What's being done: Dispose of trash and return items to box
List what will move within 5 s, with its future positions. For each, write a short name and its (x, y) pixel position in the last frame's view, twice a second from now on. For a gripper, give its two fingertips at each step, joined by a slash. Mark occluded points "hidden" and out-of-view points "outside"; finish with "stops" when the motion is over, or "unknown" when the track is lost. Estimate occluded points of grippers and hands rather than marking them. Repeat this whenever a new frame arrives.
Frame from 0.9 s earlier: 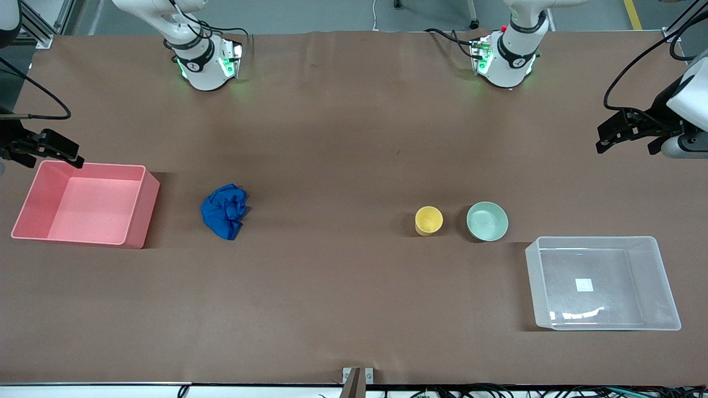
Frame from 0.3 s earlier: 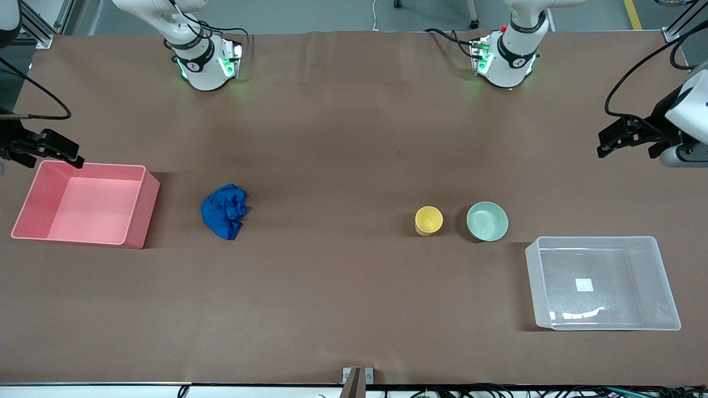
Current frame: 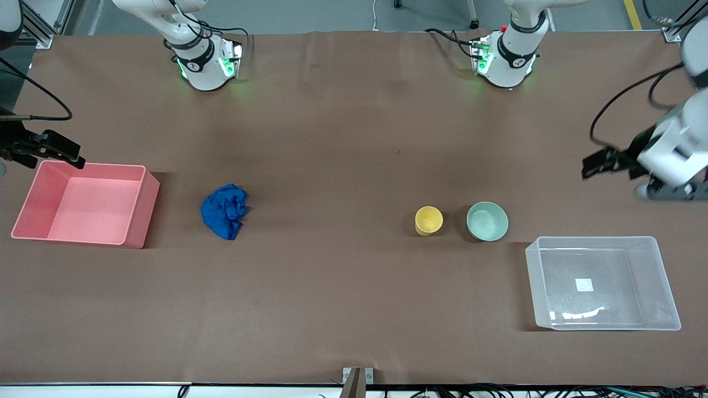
crumpled blue cloth: (225, 211) (225, 211) (225, 211) (225, 211) (225, 211) (225, 211) (225, 210) (217, 211) (162, 207) (106, 203) (91, 202)
mint green bowl: (487, 221) (487, 221) (487, 221) (488, 223) (505, 234) (569, 250) (602, 268) (583, 273) (580, 272) stops
robot's left gripper: (584, 178)/(626, 178) (527, 222)/(559, 214) (495, 223)/(520, 215) (497, 222)/(505, 219) (516, 228)/(517, 228) (594, 245)/(594, 245) (624, 271)/(625, 271) (601, 274)/(602, 274) (593, 275)/(603, 275) (572, 262)/(601, 257) (513, 238)/(540, 230)
robot's right gripper: (38, 164)/(82, 165) (78, 195)/(118, 194) (138, 220)/(173, 217) (181, 227)/(211, 223) (197, 217)/(226, 213) (213, 209)/(233, 206) (225, 208)/(228, 207) (217, 210)/(220, 209) (145, 208)/(149, 208) (98, 201)/(102, 201) (84, 199)/(88, 199)

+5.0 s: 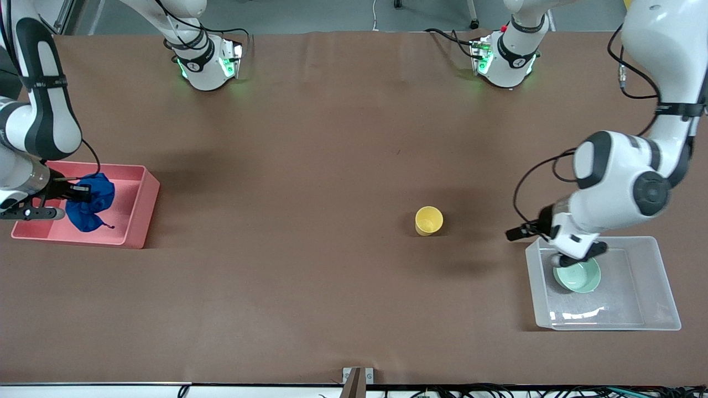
crumpled blue cloth: (90, 202) (104, 211) stops
yellow cup: (428, 221) (428, 221) (430, 224) (431, 226) (485, 249) (553, 260) (575, 257) (582, 251) stops
robot's left gripper: (508, 236)/(533, 227) (452, 221)/(471, 209) (432, 211)/(445, 201) (436, 214)/(437, 214) (483, 241)/(484, 240) (569, 257)/(571, 256) (600, 252)/(601, 252) (598, 249)/(599, 248) (600, 254)/(610, 253) (619, 267)/(655, 265) (643, 245)/(691, 245)
robot's right gripper: (84, 199)/(87, 199) (76, 204)/(92, 203) (36, 212)/(73, 209) outside/(30, 187) (22, 158)/(69, 155) (32, 143)/(79, 139) (14, 140)/(65, 136) (19, 144)/(69, 140) (28, 148)/(76, 143) (33, 150)/(81, 145) (36, 151)/(83, 146)

